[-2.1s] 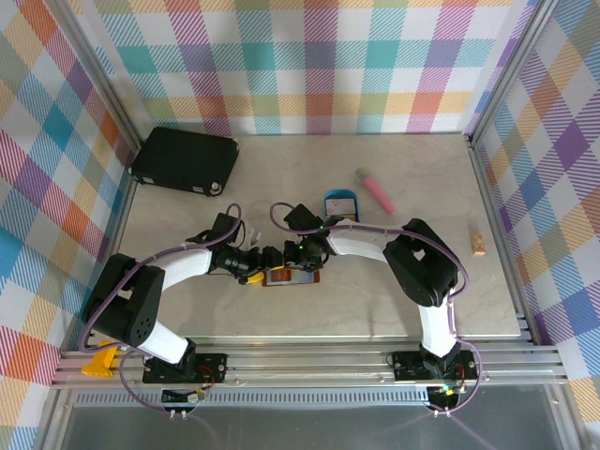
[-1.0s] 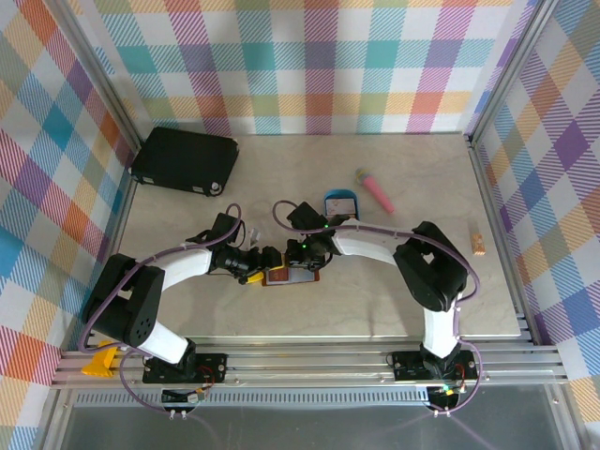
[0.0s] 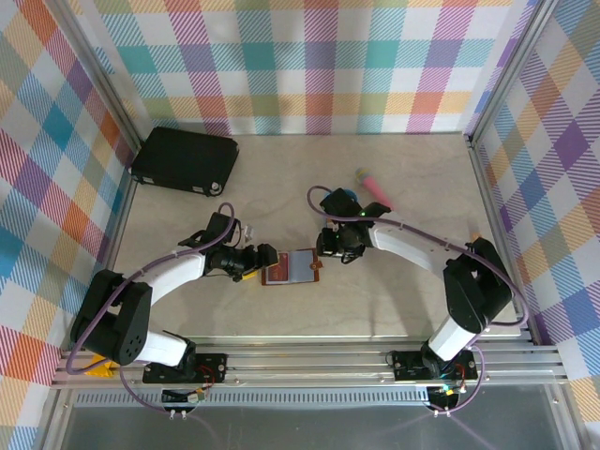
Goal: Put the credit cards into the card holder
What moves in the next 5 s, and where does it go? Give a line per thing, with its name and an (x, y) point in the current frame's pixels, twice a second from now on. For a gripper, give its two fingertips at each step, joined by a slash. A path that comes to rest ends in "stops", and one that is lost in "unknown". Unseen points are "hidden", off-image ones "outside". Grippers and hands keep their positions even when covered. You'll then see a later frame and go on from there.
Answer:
brown leather card holder: (291, 267) (291, 267) (291, 267) (291, 267) (291, 267) (291, 267) (291, 267) (290, 267) (287, 266) (284, 265) (273, 265)
red credit card: (277, 267) (277, 267) (277, 267) (277, 267) (277, 267) (277, 267) (277, 267) (277, 267) (275, 268) (274, 268) (265, 269)
robot's right gripper: (324, 253)/(338, 253) (314, 261)/(330, 261) (311, 263)/(326, 263) (321, 270)/(333, 272) (314, 263)/(324, 266) (315, 270)/(325, 272) (308, 259)/(321, 259) (313, 264)/(328, 262) (318, 265)/(324, 264) (315, 255)/(316, 255) (292, 253)/(292, 253)

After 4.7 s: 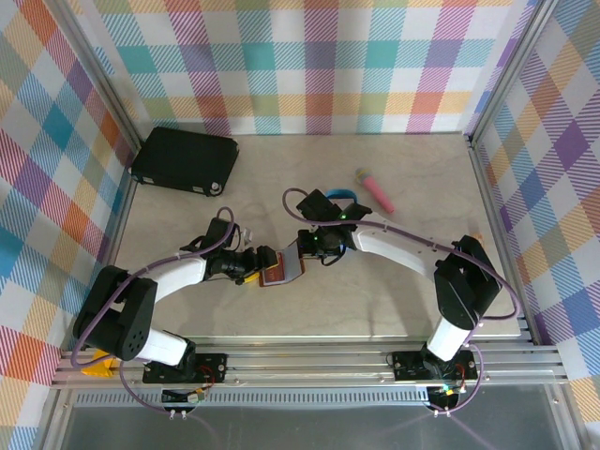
brown leather card holder: (283, 264) (270, 266) (274, 263) (297, 259) (305, 259) (303, 260) (307, 259) (314, 258) stops
red credit card: (273, 268) (264, 269) (271, 266) (294, 261) (302, 261) (301, 262) hidden hidden hidden hidden hidden
robot's left gripper: (258, 272)/(276, 263) (250, 276)/(265, 269) (255, 274)/(263, 271) (279, 266)/(283, 265) (285, 267)/(286, 266) (288, 266)/(288, 266) (285, 266)/(285, 266) (278, 262)/(280, 261) (274, 260)/(280, 257) (274, 255)/(284, 250) (282, 246)/(292, 241)
robot's right gripper: (306, 253)/(307, 253) (284, 251)/(284, 252) (287, 250)/(288, 250) (322, 244)/(322, 244) (322, 248)/(322, 248) (296, 246)/(296, 246) (289, 255)/(289, 255) (286, 256)/(294, 259) (313, 230)/(328, 232) (329, 260)/(342, 262) (313, 264)/(329, 264)

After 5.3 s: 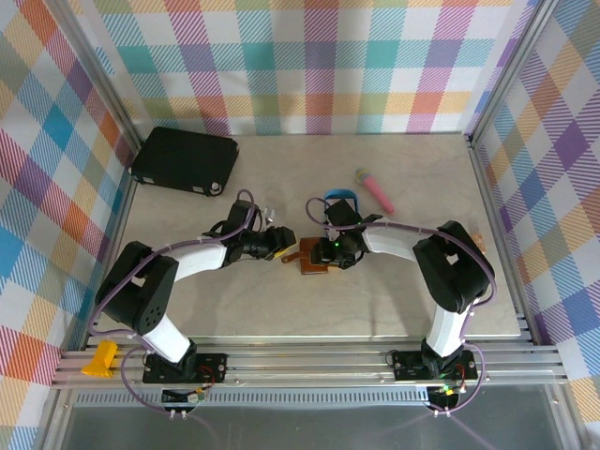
brown leather card holder: (313, 256) (307, 253) (330, 240) (343, 249) (343, 264) (325, 276) (322, 274) (320, 274) (321, 274) stops
robot's left gripper: (289, 247)/(297, 242) (290, 248)/(298, 243) (277, 245)/(286, 241) (250, 234)/(261, 230) (238, 242)/(247, 238) (230, 246)/(240, 241) (229, 250)/(240, 245) (283, 261)/(294, 259) (317, 258)/(327, 257) (324, 260)/(333, 259) (326, 263)/(335, 263)
robot's right gripper: (315, 264)/(327, 264) (318, 260)/(322, 260) (328, 253)/(330, 253) (352, 246)/(354, 245) (338, 265)/(339, 264) (312, 282)/(323, 276) (292, 271)/(309, 265) (358, 248)/(373, 251) (355, 257)/(365, 259) (353, 258)/(361, 260) (348, 263)/(354, 264)

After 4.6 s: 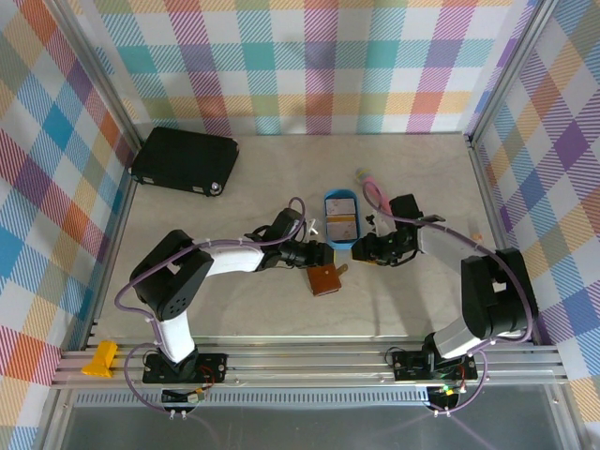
robot's left gripper: (326, 260)/(335, 259) (326, 263)/(335, 263) (326, 264)/(334, 264) (326, 264)/(334, 265) (325, 265)/(332, 265) (320, 261)/(328, 260) (310, 261)/(319, 258) (302, 279)/(311, 273) stops
robot's right gripper: (352, 259)/(360, 260) (347, 265)/(353, 265) (347, 269)/(350, 269) (342, 269)/(342, 269) (333, 273)/(333, 273) (329, 274)/(329, 274) stops

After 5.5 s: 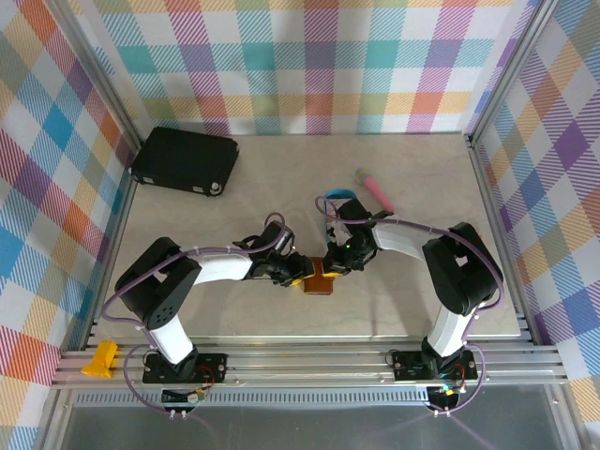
robot's left gripper: (303, 277)/(312, 273) (303, 277)/(312, 273) (303, 277)/(312, 273) (303, 277)/(311, 273) (302, 275)/(310, 272) (279, 232)/(298, 228) (196, 210)/(231, 205) (180, 232)/(213, 226) (180, 225)/(213, 220) (185, 222)/(217, 218) (185, 222)/(217, 218)
robot's right gripper: (325, 275)/(326, 275) (324, 274)/(324, 274) (322, 274)/(323, 274) (321, 275)/(322, 275) (328, 247)/(340, 248) (366, 223)/(396, 222) (404, 211)/(437, 212) (397, 222)/(428, 220) (396, 218)/(426, 215) stops

